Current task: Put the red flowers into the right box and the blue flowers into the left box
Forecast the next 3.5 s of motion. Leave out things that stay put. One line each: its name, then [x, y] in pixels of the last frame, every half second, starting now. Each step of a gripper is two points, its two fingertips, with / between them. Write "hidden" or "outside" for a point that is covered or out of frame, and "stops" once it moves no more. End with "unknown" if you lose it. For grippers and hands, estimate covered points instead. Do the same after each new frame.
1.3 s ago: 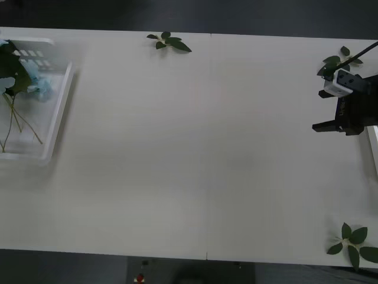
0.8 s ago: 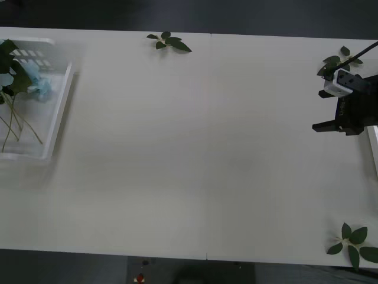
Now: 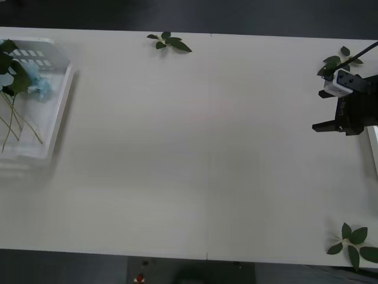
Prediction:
left gripper: outside [21, 120]/[13, 92] [84, 142]/[84, 104] [104, 161]/[111, 114] [128, 163]/[133, 115] [130, 162]/[136, 118] [125, 164]/[132, 120] [125, 164]/[132, 120]

